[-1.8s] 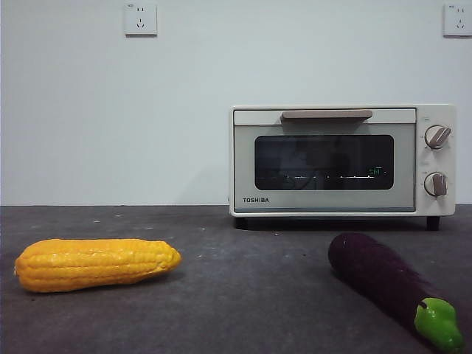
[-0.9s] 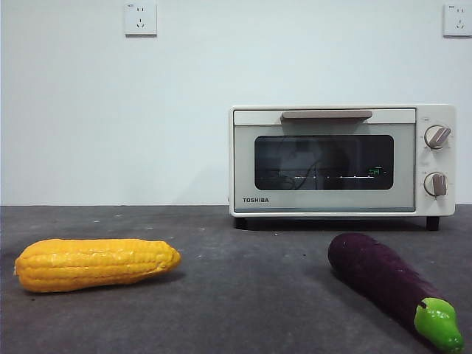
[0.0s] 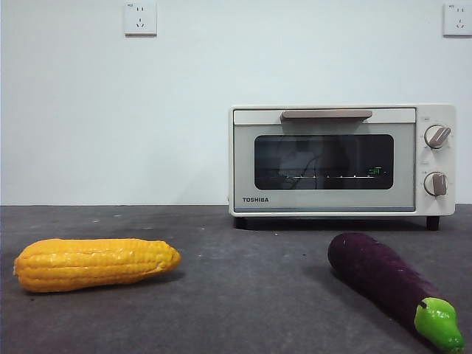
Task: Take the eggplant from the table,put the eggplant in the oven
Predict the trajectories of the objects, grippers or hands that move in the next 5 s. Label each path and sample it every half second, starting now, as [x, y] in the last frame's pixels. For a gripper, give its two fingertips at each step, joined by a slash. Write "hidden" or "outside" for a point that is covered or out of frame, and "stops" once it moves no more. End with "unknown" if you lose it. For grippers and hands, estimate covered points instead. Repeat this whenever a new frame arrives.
oven door with glass window: [324, 160] [324, 160] [324, 160] [324, 160] [324, 160] [324, 160] [324, 160] [324, 160] [324, 160] [333, 170] [342, 196]
left gripper: outside outside outside outside [271, 40]/[273, 38] [289, 79]/[292, 77] [300, 88]/[303, 86] [309, 98]/[312, 96] [316, 109]/[318, 107] [369, 133]/[372, 131] [409, 149]/[412, 145]

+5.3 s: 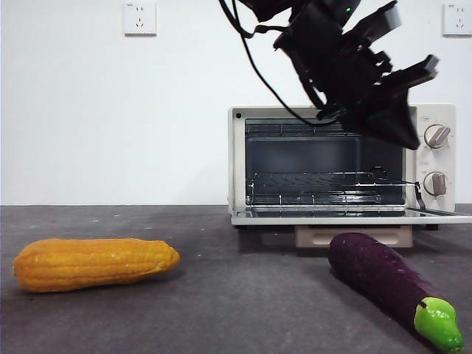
purple eggplant: [392, 288] [392, 288] [392, 288] [392, 288] [392, 288] [392, 288] [392, 288] [392, 288] [392, 288] [392, 288] [391, 261]
left gripper: [415, 149]/[418, 145] [302, 58]/[304, 55] outside outside outside outside outside outside outside outside outside
right gripper: outside outside outside outside outside outside outside outside [380, 137]/[469, 186] [365, 246]/[468, 275] [368, 277]/[455, 291]

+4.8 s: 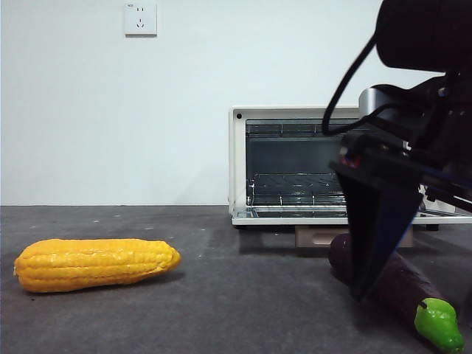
purple eggplant: [392, 288] [388, 228] [374, 158] [359, 119] [341, 143] [336, 154] [341, 164] [339, 168] stops
right gripper: [357, 299]/[463, 322] [381, 249]/[446, 254] [389, 184]/[419, 178] [366, 137]/[394, 139] [342, 154]/[364, 161] [329, 165]/[347, 171] [326, 162]/[352, 173] [327, 150]/[357, 162] [336, 100]/[371, 115] [349, 43]/[384, 62] outside

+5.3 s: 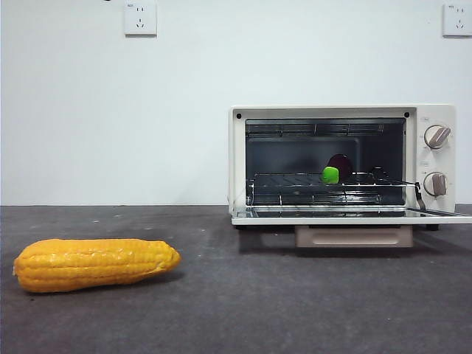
purple eggplant: [337, 168] [337, 168] [337, 168] [337, 168] [337, 168] [337, 168] [336, 165] [331, 159] [328, 161] stops
oven door with glass window: [345, 219] [345, 219] [345, 219] [345, 219] [345, 219] [345, 219] [345, 207] [339, 179] [330, 165] [324, 161] [324, 161]
left gripper: outside [123, 8]/[126, 5] [167, 100]/[170, 96] [194, 189]/[196, 185] [210, 225]/[212, 222] [226, 230]/[228, 227] [232, 216]/[235, 213] [244, 181]/[245, 178] [248, 150]/[249, 147] [245, 109]/[247, 106] [240, 69]/[242, 66]

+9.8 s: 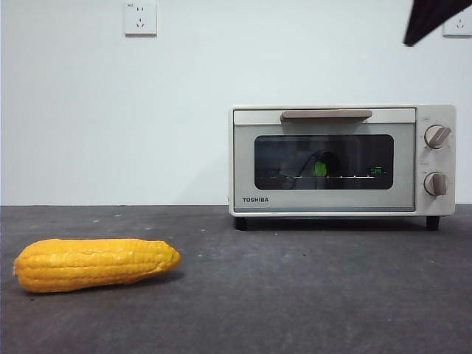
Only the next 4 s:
right gripper: [405, 44]/[410, 46] [403, 3]/[409, 5] outside outside outside outside outside outside outside

